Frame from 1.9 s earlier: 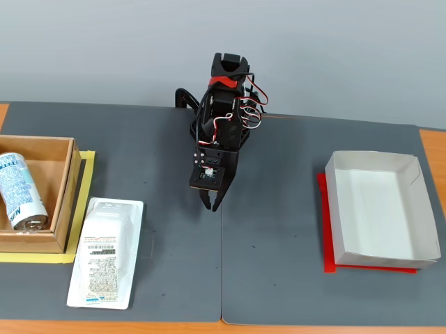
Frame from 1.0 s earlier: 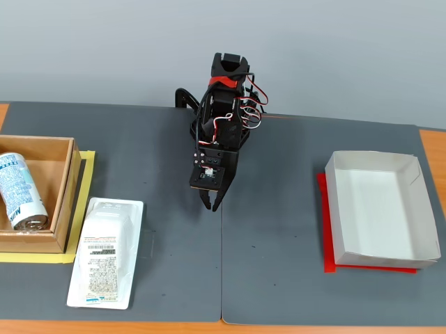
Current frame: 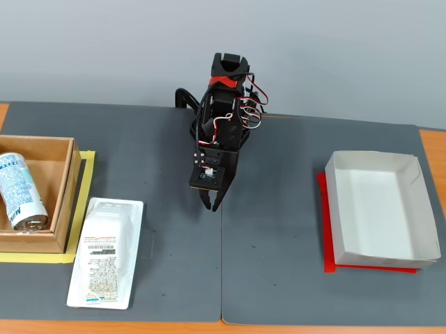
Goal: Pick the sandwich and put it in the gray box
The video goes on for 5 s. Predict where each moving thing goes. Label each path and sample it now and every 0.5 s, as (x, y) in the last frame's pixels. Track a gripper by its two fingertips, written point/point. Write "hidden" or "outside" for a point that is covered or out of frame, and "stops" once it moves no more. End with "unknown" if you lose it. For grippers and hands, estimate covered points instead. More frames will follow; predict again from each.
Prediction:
gripper: (210, 212)/(210, 212) (210, 212)/(210, 212) (223, 213)/(223, 213) (225, 213)/(225, 213) (228, 206)/(228, 206) (213, 211)/(213, 211) (170, 223)/(170, 223) (148, 219)/(148, 219) (126, 221)/(126, 221) (122, 229)/(105, 225) (119, 226)/(83, 221)

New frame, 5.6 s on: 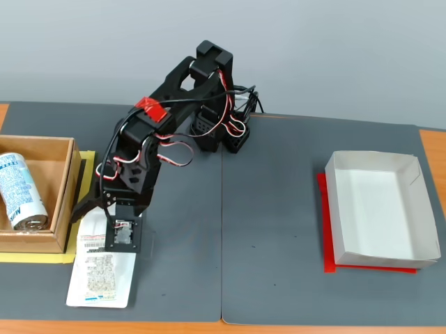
sandwich in white plastic package: (105, 252) (104, 253) (104, 253) (111, 252) (136, 252) (211, 256) (326, 223) (391, 199) (405, 199) (413, 200) (395, 211)
gripper: (121, 231)/(87, 229) (121, 239)/(87, 238) (119, 244)/(100, 243) (115, 243)/(109, 242) (138, 242)/(133, 242) (191, 232)/(185, 232) (327, 194)/(322, 196) (405, 164)/(403, 167) (425, 170)/(423, 174) (424, 176)/(421, 182) (424, 176)/(418, 192)

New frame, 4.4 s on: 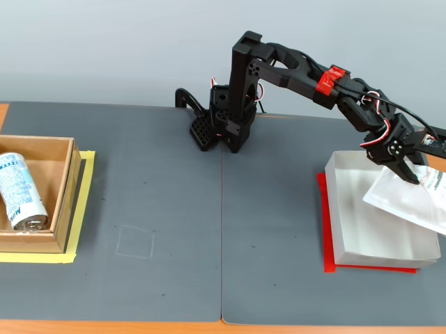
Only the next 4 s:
sandwich in white plastic package: (417, 198) (399, 209) (392, 213) stops
gripper: (423, 175)/(422, 179) (424, 176)/(416, 197) (411, 184)/(410, 184) (308, 205)/(307, 205) (235, 198)/(235, 198) (219, 205)/(219, 205) stops

